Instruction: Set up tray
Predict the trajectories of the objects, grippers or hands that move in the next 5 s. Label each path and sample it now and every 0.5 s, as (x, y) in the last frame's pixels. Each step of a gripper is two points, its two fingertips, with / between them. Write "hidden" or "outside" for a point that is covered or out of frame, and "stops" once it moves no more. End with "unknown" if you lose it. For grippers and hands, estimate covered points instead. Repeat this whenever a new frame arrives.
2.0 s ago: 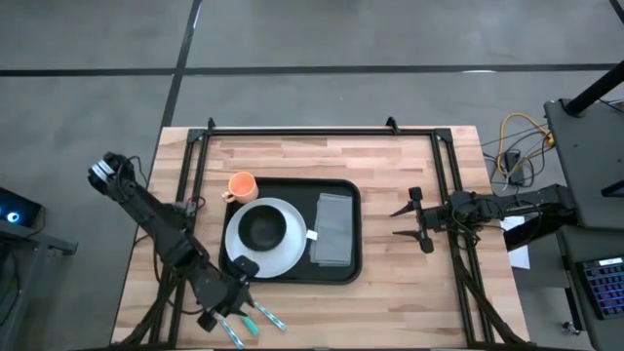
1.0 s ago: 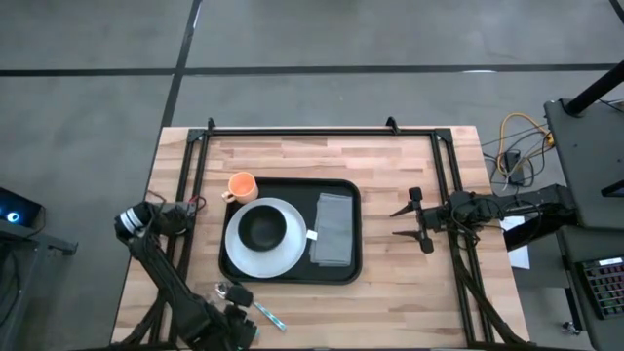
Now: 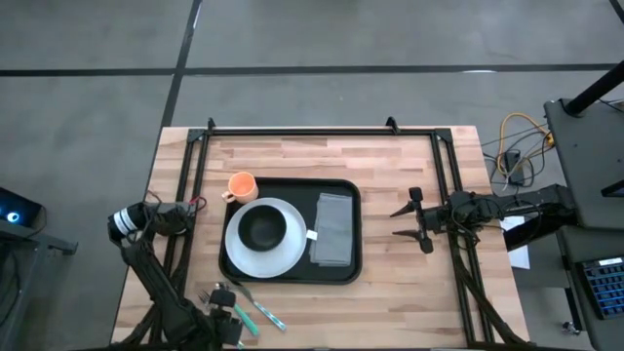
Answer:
fork with patterned teal handle: (221, 319) (221, 319) (221, 319) (221, 319) (220, 318) (218, 317) (233, 318) (246, 302) (257, 266) hidden (278, 220)
robot's left gripper: (229, 327)/(226, 334) (228, 329)/(226, 336) (226, 324)/(223, 330) (225, 319)/(223, 326) (223, 322)/(223, 323) (220, 325)/(220, 326) (236, 319)/(236, 319) (253, 295)/(253, 296) (261, 261)/(261, 261) (263, 230)/(263, 230) (280, 220)/(280, 220)
robot's right gripper: (392, 233)/(389, 218) (392, 233)/(389, 218) (392, 233)/(389, 218) (392, 233)/(389, 218) (392, 233)/(389, 218) (392, 233)/(389, 218) (392, 233)/(389, 219) (398, 227)/(394, 212) (399, 225)/(395, 209) (390, 221)/(388, 205) (371, 220)/(369, 204)

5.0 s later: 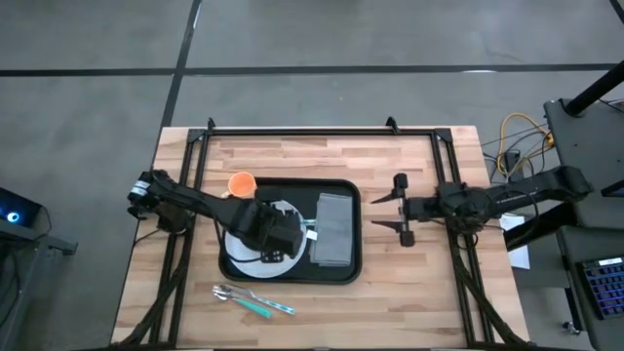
fork with patterned teal handle: (278, 220) (281, 216) (284, 212) (287, 209) (287, 210) (287, 211) (289, 209) (301, 201) (314, 193) (325, 189) (335, 186)
robot's left gripper: (280, 220)/(280, 220) (281, 213)/(281, 214) (279, 209)/(279, 209) (278, 208)/(278, 209) (280, 208)/(280, 209) (279, 210)/(279, 210) (278, 213)/(279, 215) (277, 210)/(278, 218) (272, 183)/(275, 192) (277, 194)/(278, 204) (275, 210)/(275, 220)
robot's right gripper: (371, 220)/(369, 204) (337, 216)/(336, 200) (319, 221)/(317, 205) (307, 215)/(306, 202) (307, 214)/(305, 202) (305, 213)/(304, 209) (304, 213)/(304, 210) (309, 213)/(309, 210) (330, 200)/(330, 197) (347, 196)/(348, 193) (352, 197)/(353, 195)

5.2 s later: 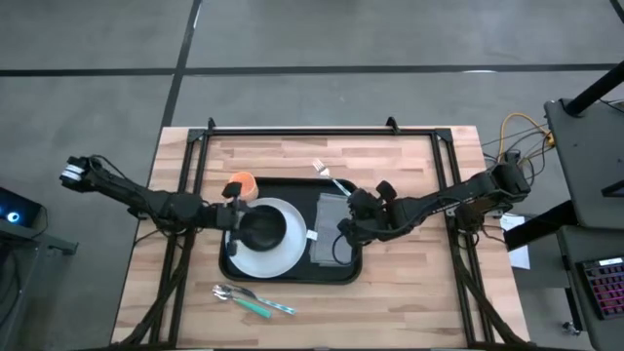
fork with patterned teal handle: (339, 185) (338, 198) (337, 211) (337, 221) (342, 225) (341, 225) (336, 227) (332, 230) stops
robot's left gripper: (266, 213)/(265, 223) (247, 218)/(246, 228) (242, 223)/(240, 232) (240, 223)/(237, 233) stops
robot's right gripper: (352, 201)/(354, 199) (351, 218)/(353, 217) (346, 230)/(348, 230) (341, 242)/(344, 242) (343, 247)/(346, 247) (343, 247)/(345, 247) (335, 250)/(338, 249) (333, 251)/(342, 250) (328, 243)/(339, 241) (323, 243)/(331, 241) (322, 231)/(329, 229)

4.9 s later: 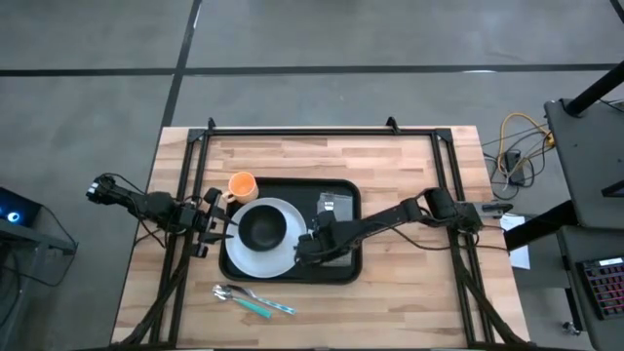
robot's right gripper: (322, 233)/(330, 231) (325, 231)/(331, 230) (327, 231)/(328, 231) (326, 234)/(326, 234) (332, 235)/(332, 235) (327, 234)/(327, 234) (324, 237)/(330, 234) (326, 238)/(330, 237) (328, 239)/(329, 239) (329, 237)/(330, 237) (334, 238)/(335, 238)

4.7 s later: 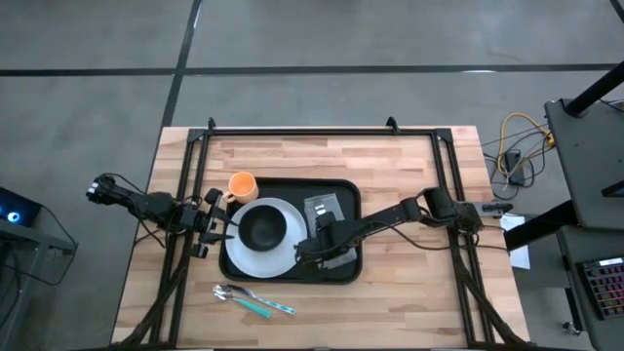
robot's right gripper: (330, 238)/(331, 237) (334, 239)/(335, 238) (331, 239)/(337, 238) (330, 238)/(337, 234) (323, 233)/(332, 227) (324, 236)/(335, 229) (323, 236)/(335, 232) (326, 235)/(338, 232) (329, 228)/(341, 225) (323, 209)/(335, 202) (317, 211)/(326, 201)

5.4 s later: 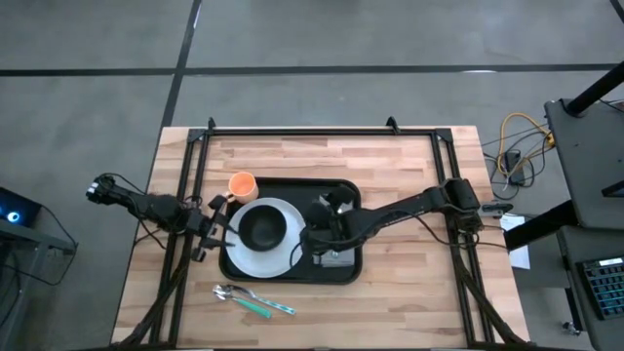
robot's left gripper: (240, 235)/(236, 244) (237, 238)/(232, 247) (236, 238)/(232, 247) (244, 242)/(240, 251) (246, 265)/(240, 273) (258, 286)/(252, 293) (250, 305)/(244, 311) stops
robot's right gripper: (312, 206)/(321, 195) (314, 211)/(321, 198) (339, 215)/(340, 200) (369, 215)/(370, 200) (381, 219)/(381, 204) stops

